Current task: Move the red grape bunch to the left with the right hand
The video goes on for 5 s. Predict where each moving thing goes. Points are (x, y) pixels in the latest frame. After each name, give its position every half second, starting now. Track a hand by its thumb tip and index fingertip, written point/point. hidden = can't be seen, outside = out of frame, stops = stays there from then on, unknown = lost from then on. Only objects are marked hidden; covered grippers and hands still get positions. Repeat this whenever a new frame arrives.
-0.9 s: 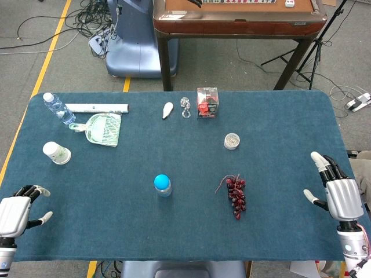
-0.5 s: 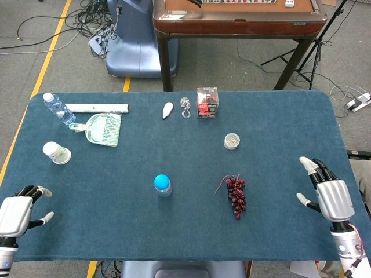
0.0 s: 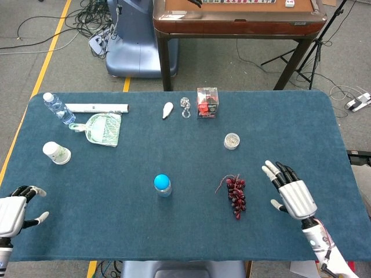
red grape bunch: (236, 196) (236, 196) (225, 189) (214, 182) (208, 180) (207, 181) (208, 181) (207, 181) (201, 176) (199, 168) (198, 167)
left robot hand: (48, 213)/(46, 194) (45, 213)/(42, 194) (43, 213)/(40, 195) (41, 214)/(37, 196) (38, 214)/(34, 196) stops
right robot hand: (272, 201)/(263, 167) (248, 204)/(232, 174) (234, 194)/(218, 163) (222, 182)/(207, 151) (214, 174)/(200, 143) (211, 182)/(196, 153) (218, 196)/(199, 167) (216, 191)/(199, 161) (211, 179)/(195, 148) (208, 164)/(195, 133) (206, 163)/(194, 130)

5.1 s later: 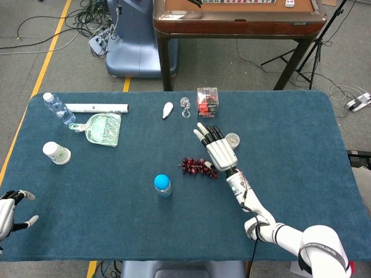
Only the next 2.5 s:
left robot hand: (38, 217)/(34, 198) (38, 216)/(34, 197) (38, 216)/(34, 197) (38, 216)/(35, 197) (41, 215)/(39, 194) (44, 215)/(42, 191)
right robot hand: (206, 163)/(194, 130) (202, 174)/(189, 143) (209, 166)/(197, 134) (215, 158)/(204, 126) (248, 169)/(238, 134) (288, 178)/(282, 140)

